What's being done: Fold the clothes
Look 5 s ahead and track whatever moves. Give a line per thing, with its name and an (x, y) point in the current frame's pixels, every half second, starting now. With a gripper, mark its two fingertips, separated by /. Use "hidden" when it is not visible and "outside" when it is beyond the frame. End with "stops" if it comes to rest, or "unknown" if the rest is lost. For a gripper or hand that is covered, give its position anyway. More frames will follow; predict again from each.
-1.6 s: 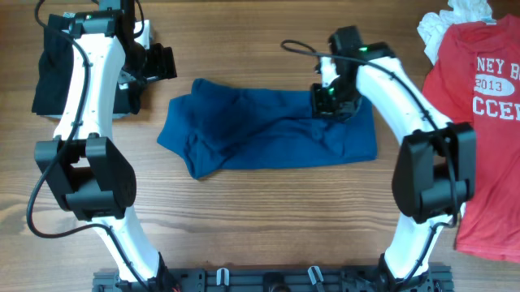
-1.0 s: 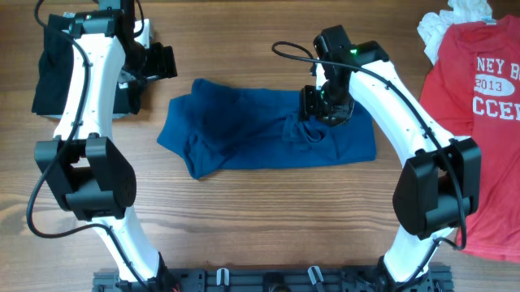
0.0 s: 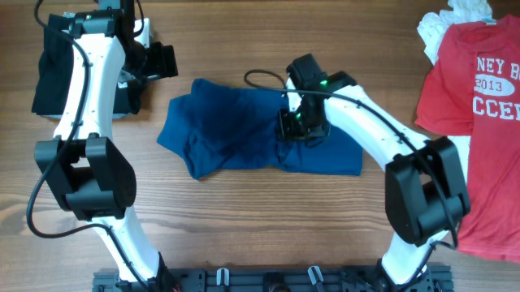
blue shirt: (257, 130) (257, 130) (267, 129) (282, 129) (282, 129) (283, 129) (291, 130) (279, 126) (263, 122) (250, 117) (243, 111)
robot's left gripper: (144, 79)/(178, 72) (144, 78)/(178, 72) (143, 79)/(179, 72) (142, 84)/(180, 78) (168, 112)/(199, 116) (183, 120)/(209, 124) (218, 132)/(235, 136) (233, 136)/(243, 139) (207, 126)/(207, 126) (182, 116)/(183, 116) (184, 79)/(185, 79)
robot's right gripper: (278, 138)/(290, 139) (317, 135)/(335, 139) (321, 130)/(347, 135) (336, 119)/(369, 127) (344, 94)/(383, 101) (344, 90)/(382, 97) (344, 90)/(382, 97) (344, 90)/(382, 97) (358, 98)/(362, 100) (328, 125)/(328, 125) (322, 122)/(323, 122)

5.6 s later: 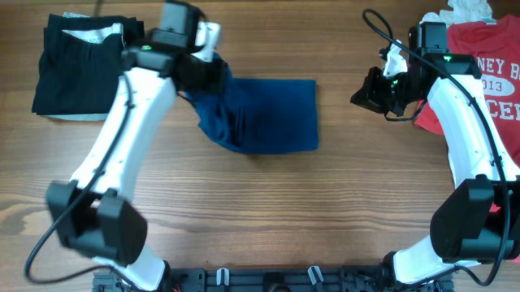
blue shirt: (260, 112) (265, 112) (269, 111) (274, 111) (275, 110) (277, 110) (279, 109) (289, 108) (292, 107) (294, 107) (277, 106)
robot's left gripper: (220, 79)/(220, 79) (289, 97)/(296, 101) (265, 69)/(301, 80) (180, 55)/(221, 51) (179, 63)/(220, 60) (178, 64)/(219, 61) (177, 64)/(218, 61) (177, 64)/(218, 61) (186, 68)/(227, 67) (253, 113)/(279, 120) (226, 119)/(238, 123)
robot's right gripper: (353, 101)/(353, 101) (355, 98)/(355, 98) (363, 85)/(365, 86) (265, 105)/(295, 103) (318, 114)/(318, 114) (313, 121)/(339, 124) (309, 81)/(334, 81) (345, 84)/(345, 84) (352, 67)/(384, 77) (397, 53)/(421, 66) (399, 54)/(419, 64)

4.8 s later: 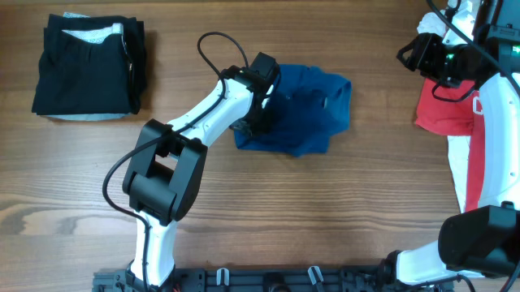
blue shirt: (294, 108) (252, 104) (252, 104) (252, 104) (250, 103) (238, 89) (214, 59) (141, 32) (76, 33) (56, 42) (74, 53)
robot's left gripper: (256, 130)/(256, 130) (171, 93)/(207, 99) (248, 92)/(276, 121) (279, 128)/(299, 160) (266, 117)/(287, 142) (262, 113)/(263, 113) (223, 55)/(225, 56) (134, 7)/(136, 7) (28, 2)/(30, 3) (70, 45)/(76, 47) (129, 40)/(162, 47)
robot's right gripper: (399, 54)/(419, 64) (398, 56)/(417, 66) (397, 59)/(417, 69) (398, 63)/(418, 73) (398, 65)/(418, 75) stops

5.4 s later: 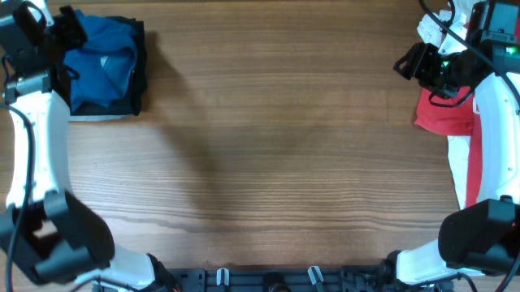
robot's left gripper: (37, 20)/(70, 11) (89, 67)/(116, 55) (76, 40)/(117, 25) (54, 26)/(100, 10) (54, 26)/(100, 10) (54, 26)/(100, 10) (54, 26)/(100, 10) (54, 26)/(100, 10) (60, 42)/(105, 25) (70, 91)/(120, 77) (117, 146)/(162, 140)
robot's right gripper: (396, 66)/(418, 79) (396, 67)/(418, 79) (416, 29)/(461, 40) (433, 49)/(486, 56) (425, 73)/(479, 76) (370, 151)/(416, 140) (350, 160)/(391, 146) stops

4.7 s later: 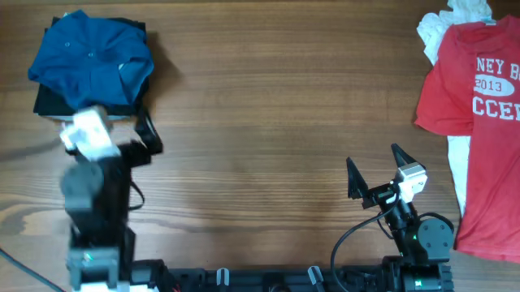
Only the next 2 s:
robot's left gripper: (92, 116)/(140, 105) (117, 150)/(162, 144) (120, 155)/(164, 150) (125, 158)/(168, 153) (125, 158)/(167, 153)

